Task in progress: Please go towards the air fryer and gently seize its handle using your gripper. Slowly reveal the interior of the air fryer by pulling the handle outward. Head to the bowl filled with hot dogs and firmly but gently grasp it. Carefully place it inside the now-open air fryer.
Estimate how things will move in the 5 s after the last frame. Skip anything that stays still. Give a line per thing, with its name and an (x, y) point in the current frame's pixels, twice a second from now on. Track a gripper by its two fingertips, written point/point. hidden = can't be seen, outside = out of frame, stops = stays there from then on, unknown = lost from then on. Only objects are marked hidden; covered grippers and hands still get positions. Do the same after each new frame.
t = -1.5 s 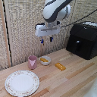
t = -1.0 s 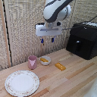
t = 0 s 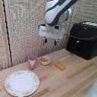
gripper: (55, 44)/(47, 43) (57, 44)/(50, 42) (60, 44)/(54, 41) (65, 42)/(60, 39) (72, 41)/(67, 38) (75, 41)/(70, 38) (77, 42)/(71, 38) (83, 43)/(76, 41) (82, 45)/(76, 43) (81, 46)/(76, 45) (80, 47)/(76, 46)

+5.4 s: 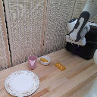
black air fryer basket: (82, 45) (81, 46) (80, 46) (78, 47) (76, 48) (74, 50) (74, 51) (74, 51) (74, 52) stops
gripper: (79, 47)/(76, 46) (77, 48)/(74, 47) (76, 48)/(73, 47) (74, 49)/(71, 48) (72, 49)/(69, 48) (71, 52)/(67, 52) (70, 55)/(67, 54) (70, 54)/(67, 53) (70, 53)/(64, 51) (70, 50)/(62, 48) (66, 48)/(57, 48)

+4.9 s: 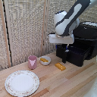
small white bowl: (45, 61) (45, 61) (45, 61) (46, 61) (45, 60) (44, 59) (43, 55) (43, 47) (45, 39) (51, 35) (59, 34)
hot dog: (44, 60) (44, 60) (44, 60) (44, 60) (44, 60) (43, 59) (42, 55) (42, 46) (44, 38) (50, 34) (58, 32)
gripper: (67, 48)/(58, 48) (62, 50)/(53, 50) (59, 54)/(51, 55) (58, 58)/(50, 59) (56, 61)/(49, 62) (52, 60)/(50, 61) (50, 55)/(49, 55) (49, 47)/(49, 47) (51, 39)/(51, 39) (57, 36)/(56, 36) (65, 35)/(65, 35)

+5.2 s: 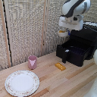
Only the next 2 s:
small white bowl: (63, 33) (71, 36) (70, 42) (70, 46) (68, 48)
hot dog: (62, 32) (70, 35) (69, 41) (69, 45) (68, 47)
gripper: (69, 34)/(68, 34) (77, 37)/(76, 37) (76, 44)/(76, 44) (76, 47)/(76, 47) (74, 52)/(74, 51)

